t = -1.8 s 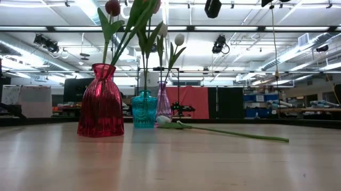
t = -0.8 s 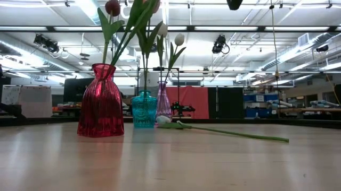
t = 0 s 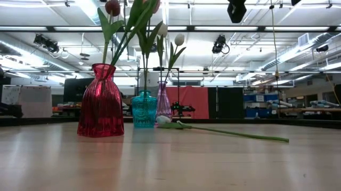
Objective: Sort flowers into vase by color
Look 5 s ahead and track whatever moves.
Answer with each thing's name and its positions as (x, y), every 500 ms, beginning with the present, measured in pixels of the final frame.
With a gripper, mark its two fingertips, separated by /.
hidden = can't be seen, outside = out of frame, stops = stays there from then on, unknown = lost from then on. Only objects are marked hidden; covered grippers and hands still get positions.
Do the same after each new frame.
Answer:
pink tulip: (125, 8) (129, 13) (132, 23) (132, 29) (133, 33) (135, 39) (135, 46) (136, 54) (134, 56) (131, 58) (129, 60)
robot's left gripper: outside (133, 6)/(133, 6) (134, 17)/(134, 17) (135, 20)/(135, 20) (134, 17)/(134, 17) (136, 24)/(136, 24) (145, 41)/(145, 40) (143, 39)/(141, 33) (133, 32)/(128, 21) (143, 27)/(140, 17) (147, 4)/outside
robot's right gripper: outside outside outside outside outside outside outside outside/(211, 1) outside/(211, 0) outside outside/(210, 0)

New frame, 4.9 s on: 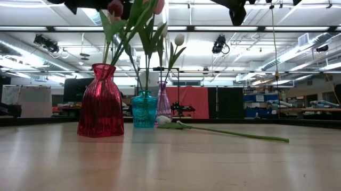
pink tulip: (129, 59) (129, 61) (128, 63) (129, 64) (137, 62) (135, 67) stops
white tulip: (213, 129) (215, 129) (217, 130) (220, 130) (228, 130) (233, 123) (220, 78) (203, 57) (187, 44) (172, 30) (166, 40)
teal glass vase: (144, 110) (148, 110) (151, 110) (155, 110) (157, 110) (150, 110) stops
robot's left gripper: (147, 9)/outside (133, 11)/(131, 0) (111, 10)/outside (102, 24)/(98, 14) outside (93, 26)/(86, 12) (93, 48)/(88, 36) (104, 52)/(101, 41) (107, 46)/(105, 36) stops
robot's right gripper: outside (211, 45)/(212, 55) (204, 104)/(208, 105) (194, 126)/(198, 123) (199, 131)/(202, 130) (220, 129)/(220, 129) (216, 83)/(216, 83) (200, 27)/(200, 27) (183, 16)/(183, 16) (169, 13)/(169, 13) (166, 28)/(166, 28)

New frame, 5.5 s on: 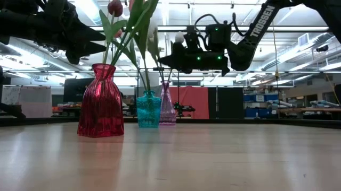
robot's left gripper: (106, 48)/(105, 38) (106, 47)/(104, 36) (106, 47)/(104, 36) (106, 48)/(104, 39) (103, 60)/(103, 55) (96, 51)/(94, 45) (91, 55)/(88, 51) (91, 52)/(88, 48) (91, 49)/(88, 42) stops
robot's right gripper: (159, 58)/(159, 59) (158, 68)/(159, 69) (161, 65)/(163, 67) (178, 57)/(181, 61) (222, 47)/(223, 53) (244, 42)/(244, 50) (254, 43)/(254, 53) (258, 60)/(259, 68) stops

